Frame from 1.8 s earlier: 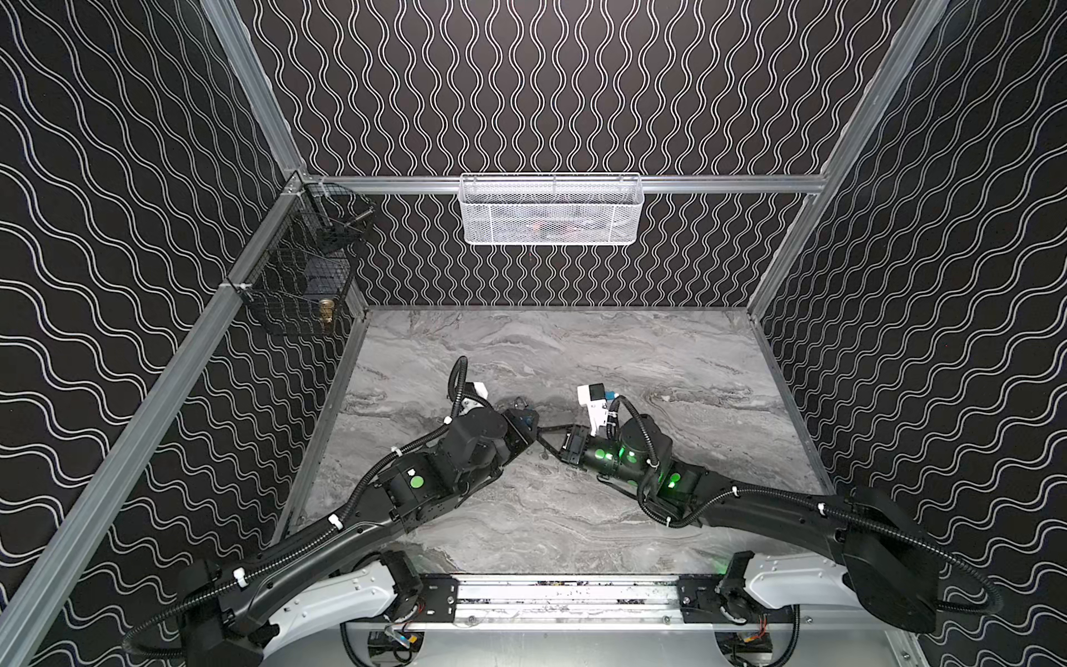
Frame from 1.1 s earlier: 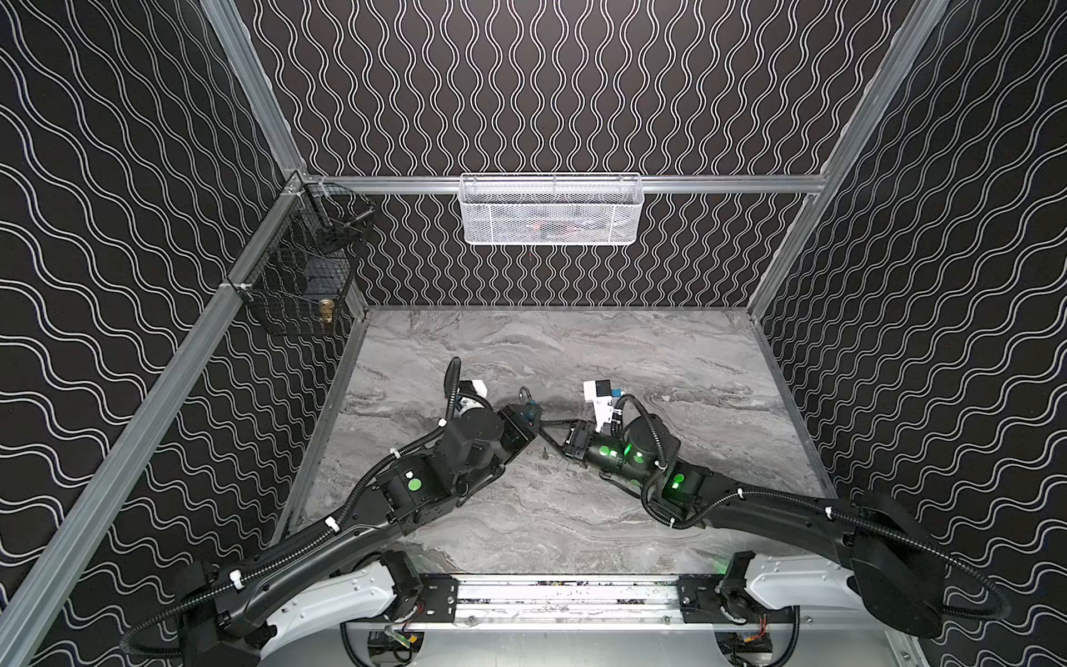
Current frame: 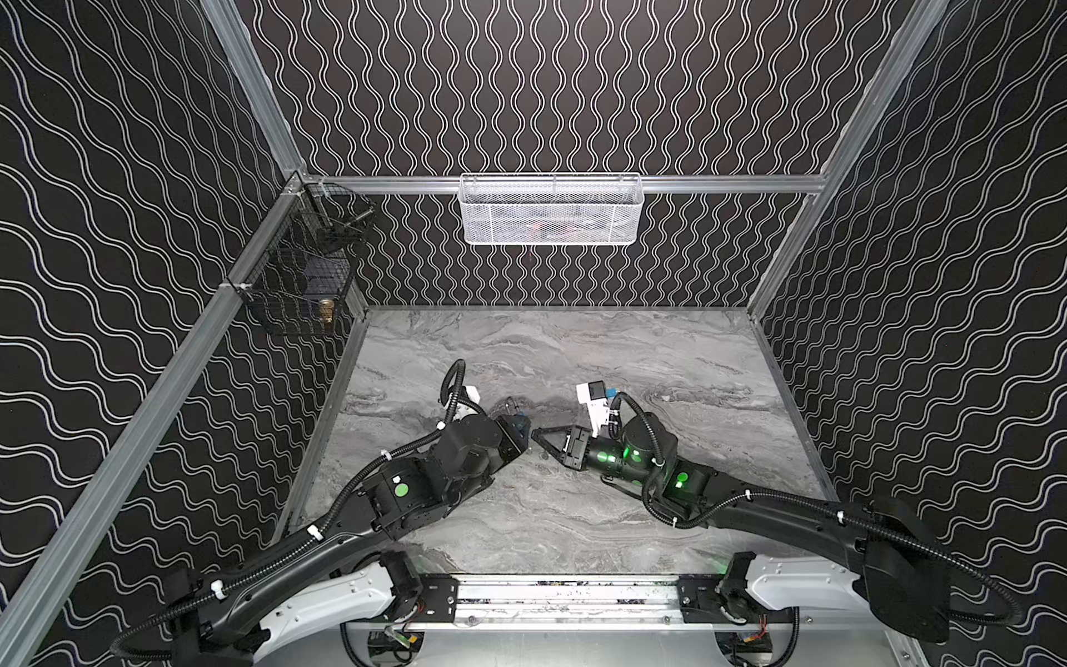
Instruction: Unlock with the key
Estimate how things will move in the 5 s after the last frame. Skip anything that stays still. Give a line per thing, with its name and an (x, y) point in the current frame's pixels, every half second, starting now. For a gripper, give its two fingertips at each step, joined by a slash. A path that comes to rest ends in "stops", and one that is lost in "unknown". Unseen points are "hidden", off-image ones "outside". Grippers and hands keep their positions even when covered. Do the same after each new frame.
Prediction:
blue padlock: (518, 422) (511, 425) (508, 430) (512, 435) (507, 437) (509, 439) (510, 442) (505, 450) (499, 458) (495, 464) hidden
robot's left gripper: (516, 430)/(528, 421) (495, 427)/(511, 426) (506, 433)/(521, 442) (505, 434)/(520, 444) (499, 435)/(514, 445) (499, 436)/(513, 446) (500, 438)/(515, 448) (499, 438)/(515, 447) (489, 450)/(505, 454) (475, 485)/(491, 485) (483, 492)/(499, 491)
robot's right gripper: (533, 433)/(536, 433) (540, 432)/(553, 428) (534, 428)/(554, 417) (514, 410)/(540, 397) (508, 410)/(536, 395) (511, 412)/(540, 395) (525, 424)/(553, 407) (537, 421)/(564, 406) (557, 420)/(585, 411) (565, 447)/(592, 443) (569, 448)/(595, 448)

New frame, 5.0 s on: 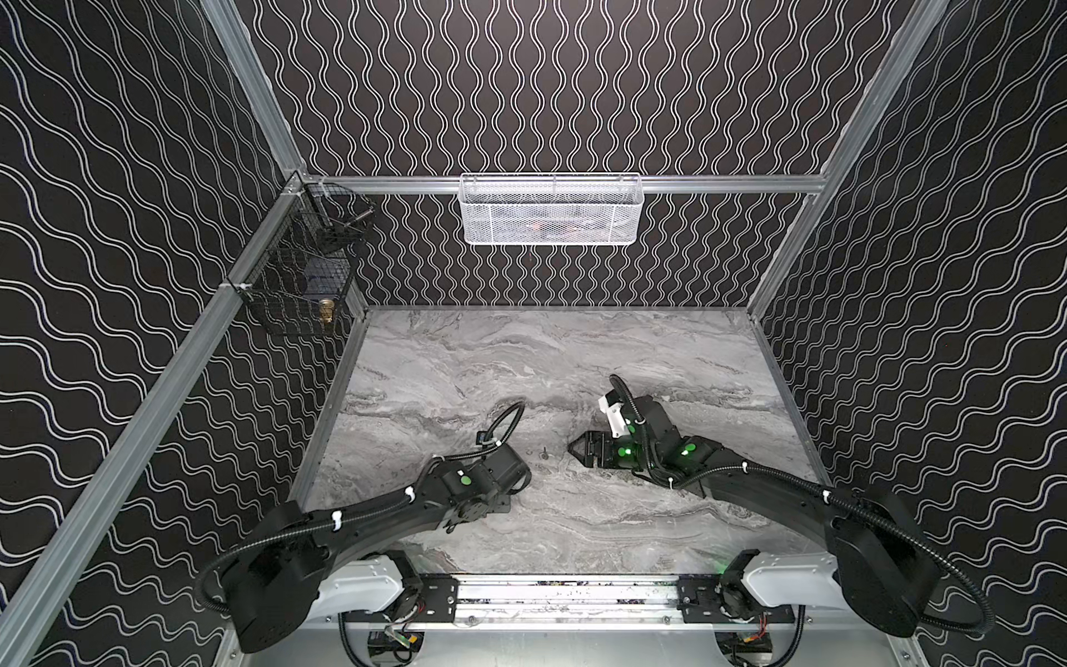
robot's left gripper: (483, 492)/(499, 491) (488, 493)/(504, 492) (489, 496)/(506, 495) (488, 499)/(516, 494) (482, 493)/(517, 483) (461, 468)/(503, 455) (457, 467)/(498, 454) (454, 469)/(495, 456) (454, 472)/(495, 458) (459, 472)/(498, 457) (464, 467)/(503, 452)
robot's right gripper: (569, 448)/(595, 448) (572, 447)/(599, 447) (571, 446)/(598, 446) (570, 442)/(597, 441) (563, 442)/(590, 440) (537, 444)/(560, 439) (533, 450)/(551, 444) (527, 452)/(541, 447) (526, 464)/(538, 458) (531, 464)/(544, 458) (537, 468)/(548, 466)

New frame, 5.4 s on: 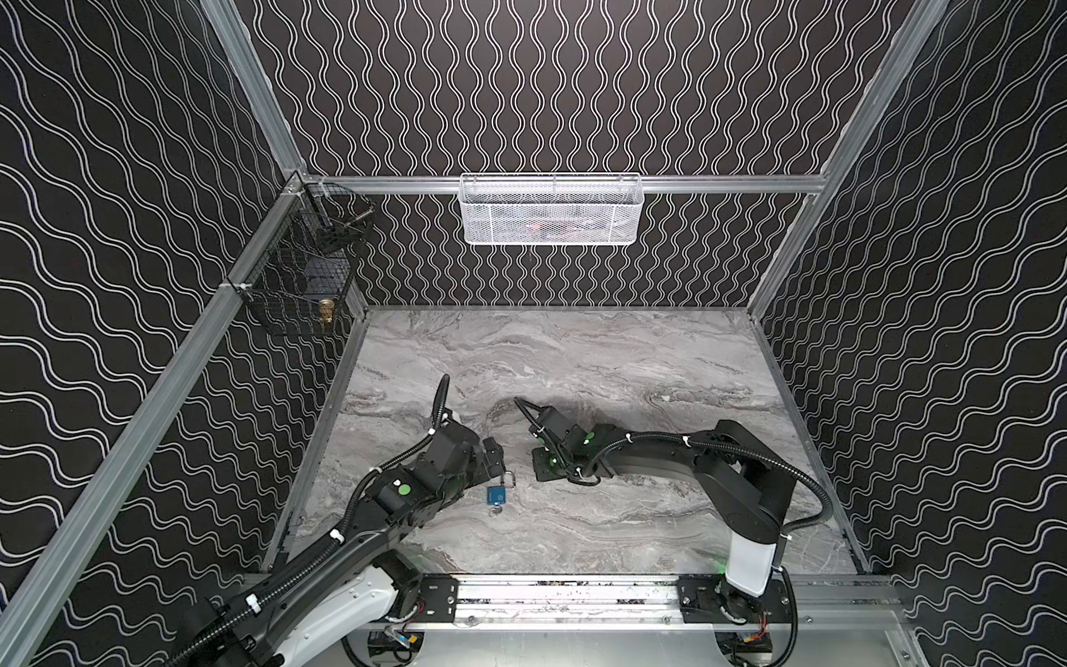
small silver key: hidden hidden hidden hidden hidden hidden (567, 447) (565, 445) (566, 441) (573, 418) (563, 414)
robot's left gripper: (463, 466)/(501, 449) (463, 472)/(500, 454) (467, 470)/(503, 451) (492, 460)/(520, 438) (537, 448)/(559, 429) (558, 443)/(572, 429) (561, 434)/(566, 428) (564, 430)/(565, 430) (552, 409)/(552, 409) (562, 396)/(562, 396) (565, 394)/(565, 394)
robot's right gripper: (537, 467)/(544, 465) (537, 469)/(540, 468) (546, 469)/(546, 469) (557, 474)/(558, 474) (571, 461)/(571, 461) (572, 450)/(572, 449) (571, 449)/(571, 449) (571, 447)/(571, 447) (569, 448)/(582, 439) (578, 421)/(588, 417) (567, 416)/(573, 413)

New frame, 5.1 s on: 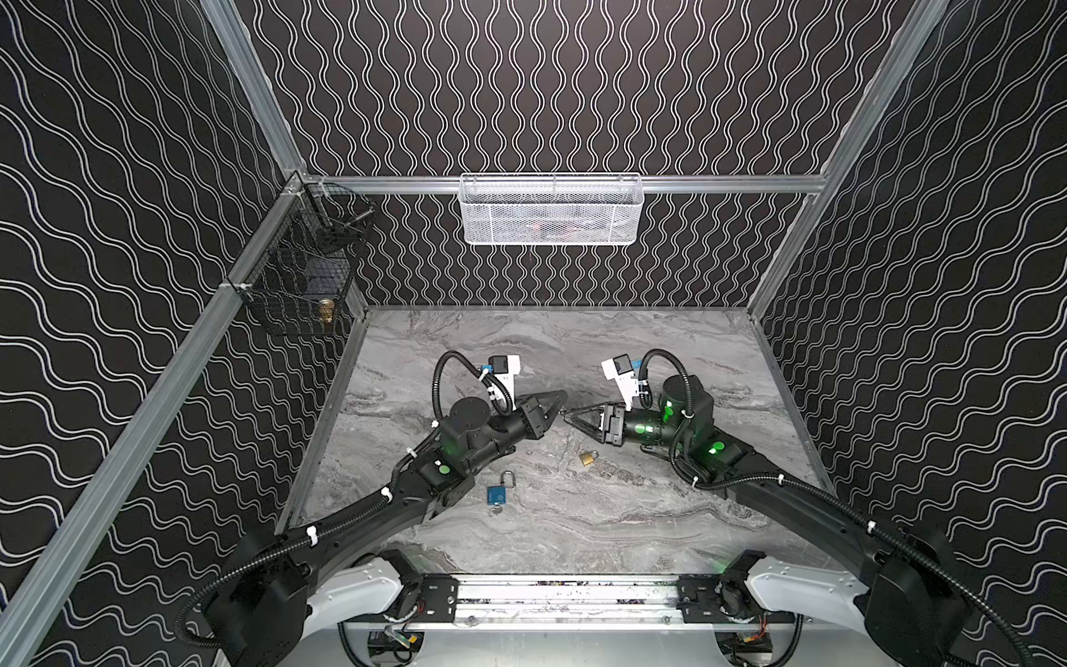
small silver key: (560, 414) (557, 412) (555, 412) (558, 412) (572, 418) (596, 438) (614, 455) (624, 465) stops
robot's left gripper: (565, 393)/(565, 393) (565, 391)/(565, 391) (566, 391)/(567, 391) (567, 390)/(567, 390) (554, 389)/(570, 389) (541, 404)/(571, 402) (571, 429)/(603, 438) (591, 447)/(613, 457) (590, 450)/(610, 460) (586, 450)/(606, 460) (585, 456)/(602, 463)
robot's right gripper: (565, 417)/(570, 414) (561, 416)/(564, 414) (560, 414)/(561, 413) (561, 413)/(561, 413) (574, 417)/(574, 417) (600, 440)/(600, 440) (618, 457)/(619, 457) (629, 469)/(630, 469) stops

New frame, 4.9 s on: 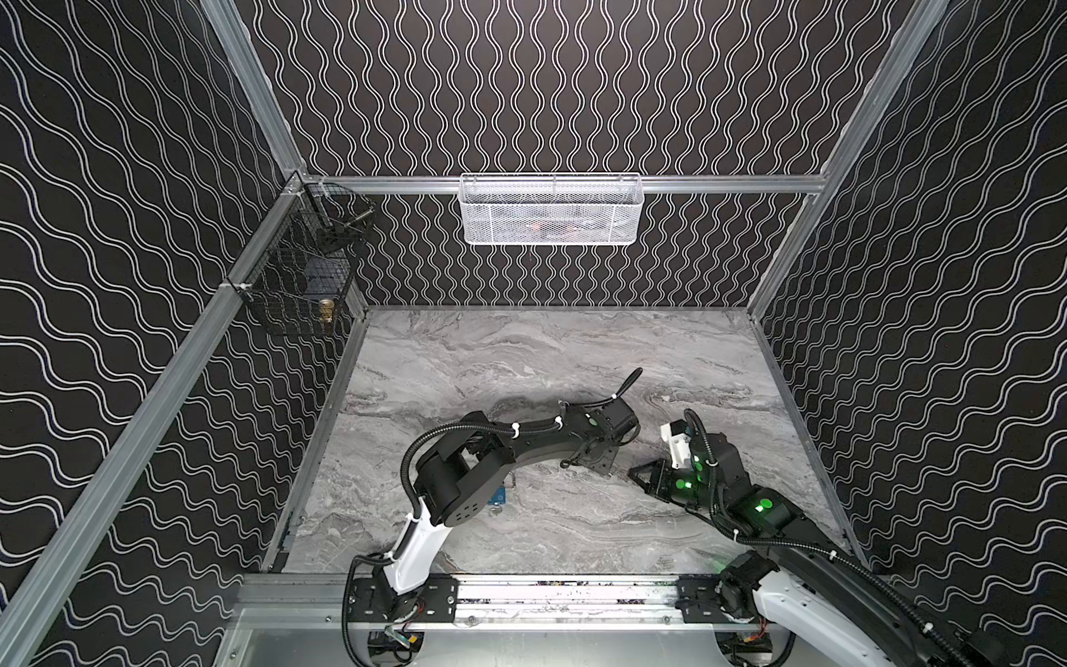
small silver key: (625, 470) (625, 470) (624, 470) (610, 477) (591, 491) (587, 492) (586, 492) (582, 492) (575, 493) (555, 490) (541, 478)
robot's left gripper: (584, 455)/(602, 463) (586, 462)/(602, 469) (584, 462)/(597, 467) (568, 467)/(576, 468) (536, 482)/(546, 482) (528, 487)/(544, 486) (529, 488)/(541, 487) (531, 490)/(541, 489) (535, 471)/(545, 468) (530, 450)/(540, 446) (532, 445)/(542, 442)
robot's right gripper: (629, 472)/(630, 472) (629, 471)/(630, 472) (629, 471)/(629, 471) (617, 476)/(618, 476) (594, 495)/(594, 495) (592, 493)/(592, 493) (591, 492)/(591, 492) (590, 490)/(590, 490) (582, 495)/(582, 495) (559, 494)/(560, 494) (545, 478)/(546, 478)

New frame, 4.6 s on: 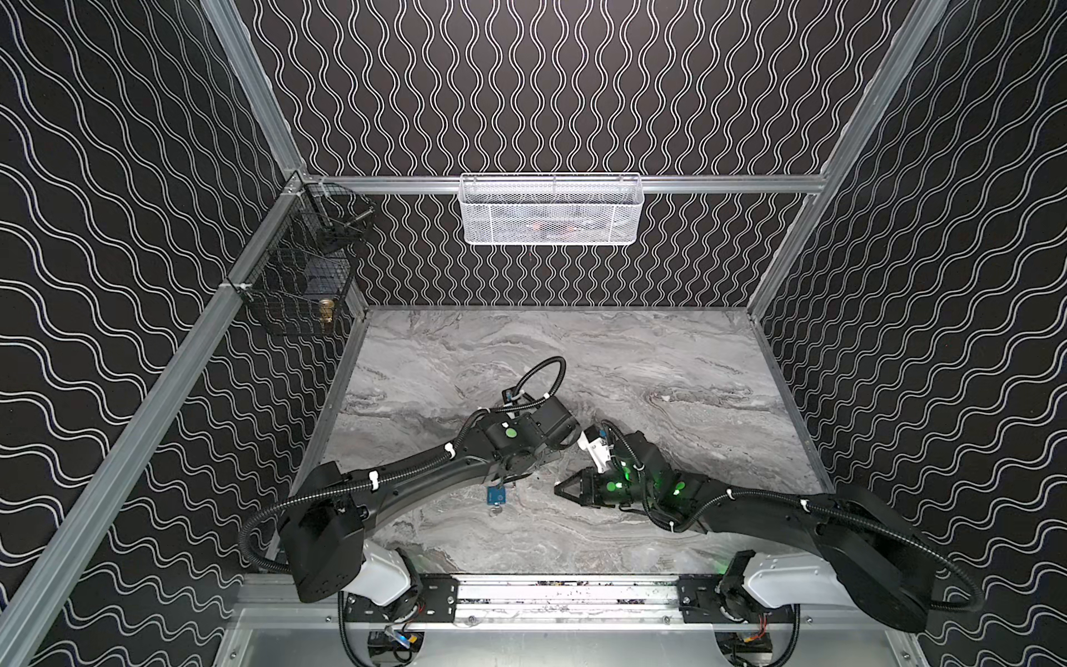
small silver key: (550, 489) (539, 475) (535, 472) hidden hidden hidden hidden hidden hidden hidden hidden
robot's right gripper: (556, 490)/(556, 491) (544, 477)/(544, 477) (540, 474)/(540, 474) (542, 468)/(542, 468) stops

